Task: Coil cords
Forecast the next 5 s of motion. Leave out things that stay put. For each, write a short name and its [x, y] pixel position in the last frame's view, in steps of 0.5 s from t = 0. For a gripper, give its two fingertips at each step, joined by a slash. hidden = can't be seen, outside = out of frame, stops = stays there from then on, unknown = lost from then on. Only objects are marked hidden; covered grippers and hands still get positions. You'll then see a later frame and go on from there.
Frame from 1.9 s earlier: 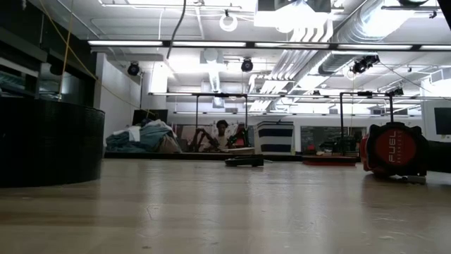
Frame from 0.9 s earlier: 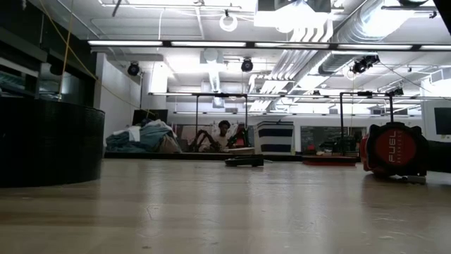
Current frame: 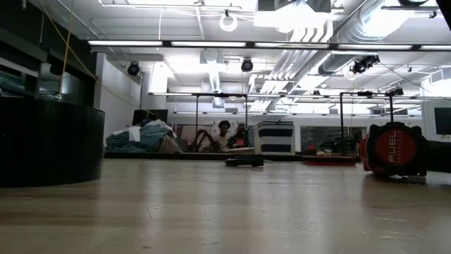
thin grey cord: hidden hidden hidden hidden hidden hidden hidden hidden hidden [126, 20] [178, 35]

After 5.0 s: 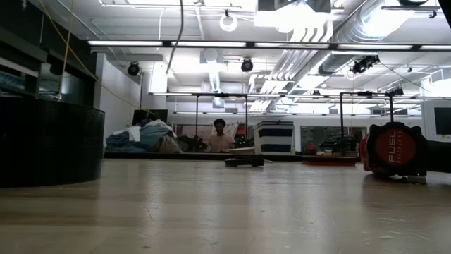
thin grey cord: [178, 35] [178, 36] [177, 36] [172, 35] [152, 25] [134, 16] [125, 10] hidden hidden hidden hidden

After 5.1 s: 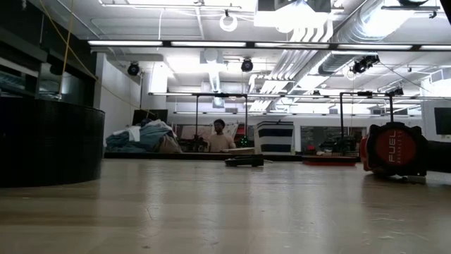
thin grey cord: hidden hidden hidden [181, 45] [196, 31] [206, 24] [188, 53] [207, 52] [193, 54] [181, 52] [183, 53]
robot's right gripper: outside outside outside outside outside outside [211, 31]/[215, 38] outside/[187, 10] [172, 13]/[177, 20] [172, 4]/[176, 10] [174, 6]/[178, 11]

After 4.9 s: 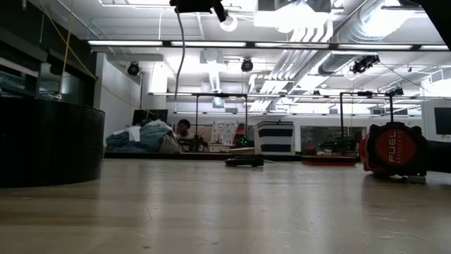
thin grey cord: [183, 54] [182, 52] [174, 39] [152, 30] [152, 23] [168, 17] [184, 10] [182, 10] [173, 25] [171, 28] [176, 27]
robot's right gripper: [173, 5]/[177, 10] [176, 4]/[179, 8] [175, 1]/[175, 1] outside outside outside outside outside outside outside outside

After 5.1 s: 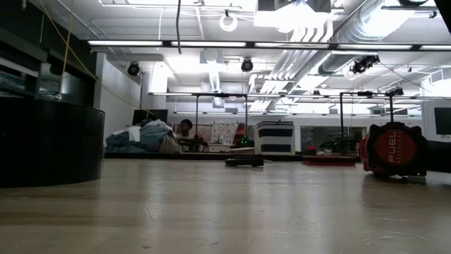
thin grey cord: [178, 26] [182, 24] [171, 23] [166, 22] [153, 16] [148, 11] [143, 7] [158, 18] [173, 28] [183, 32] [174, 28]

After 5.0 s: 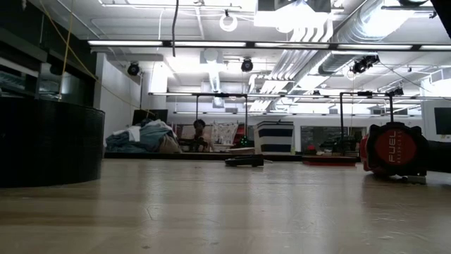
thin grey cord: [174, 28] [202, 3] [203, 3] [192, 6] [193, 5] [193, 5] [195, 5] [197, 4] hidden hidden hidden

